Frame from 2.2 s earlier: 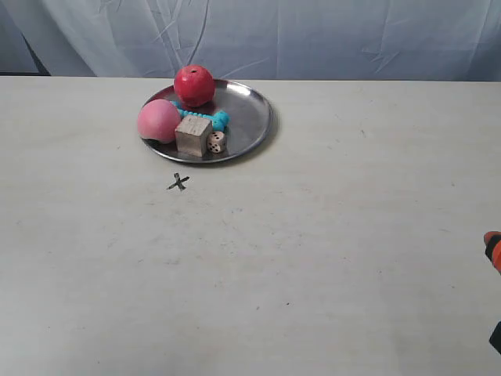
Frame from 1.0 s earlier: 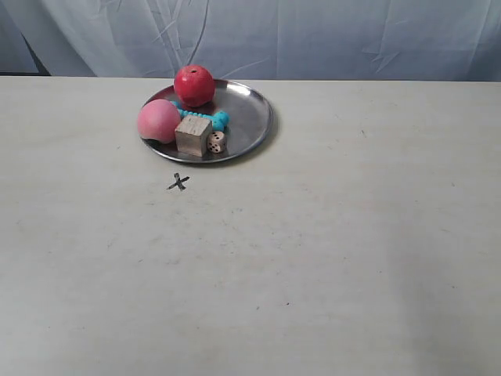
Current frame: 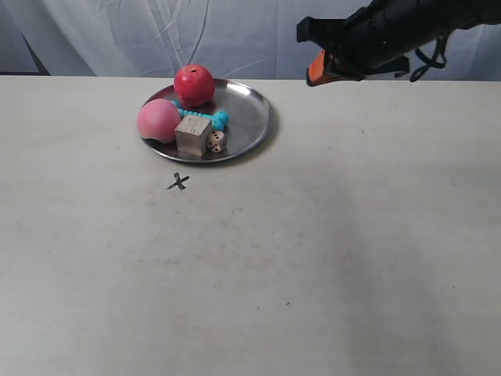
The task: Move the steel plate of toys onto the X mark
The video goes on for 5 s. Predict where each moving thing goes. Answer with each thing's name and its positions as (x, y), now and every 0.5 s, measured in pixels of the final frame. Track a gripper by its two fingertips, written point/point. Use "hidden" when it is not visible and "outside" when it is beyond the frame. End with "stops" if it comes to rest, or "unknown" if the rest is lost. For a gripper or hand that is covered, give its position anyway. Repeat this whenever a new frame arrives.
steel plate of toys: (207, 121) (207, 121) (207, 121) (207, 121) (208, 121) (207, 121) (206, 121) (205, 120) (205, 120) (202, 127) (198, 133)
robot's left gripper: outside (119, 103)/(119, 103) (129, 117)/(129, 117) (123, 109)/(128, 97) (133, 121)/(141, 106) (151, 119)/(156, 107) (116, 120)/(120, 108) (129, 129)/(138, 120) (145, 124)/(150, 119) (147, 126)/(149, 125) (142, 135)/(143, 134)
robot's right gripper: (313, 78)/(313, 78) (281, 110)/(281, 110) (275, 107)/(294, 118) (273, 110)/(293, 123) (264, 120)/(281, 134) (260, 129)/(267, 135) (259, 128)/(268, 136) (257, 131)/(266, 138) (255, 133)/(263, 140) (258, 137)/(261, 140) (253, 144)/(256, 146)

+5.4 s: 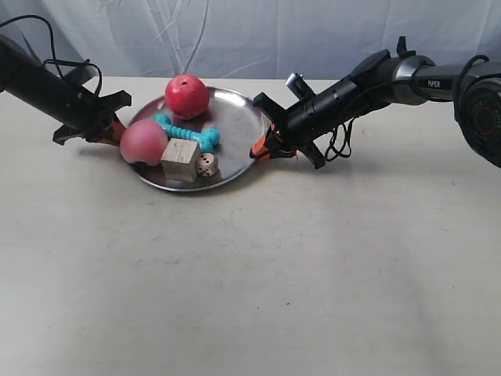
steel plate of toys: (196, 139) (186, 141) (176, 165) (174, 181) (174, 192) (175, 195) (168, 197) stops
robot's left gripper: (134, 144)/(136, 143) (119, 146)/(121, 145) (107, 175)/(110, 174) (103, 200)/(106, 199) (99, 209)/(103, 207) (99, 207)/(103, 206) (65, 208)/(80, 201) (17, 96)/(17, 96) outside outside outside
robot's right gripper: (250, 155)/(252, 157) (242, 162)/(244, 164) (237, 185)/(240, 186) (243, 201)/(245, 202) (242, 211)/(246, 213) (225, 208)/(251, 217) (228, 205)/(257, 213) (300, 132)/(301, 132) (315, 93)/(316, 93) (373, 201)/(373, 201) (405, 239)/(406, 239)

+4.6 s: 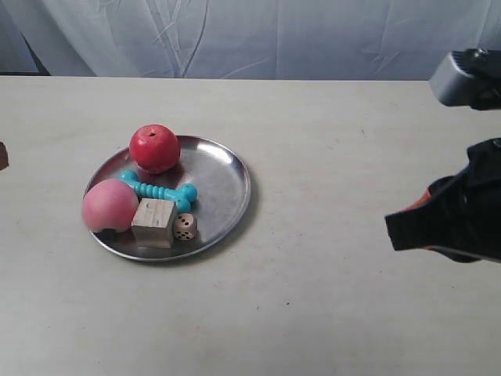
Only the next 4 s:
robot's right gripper: (390, 226)/(390, 226) (411, 234)/(411, 234) outside outside outside stops

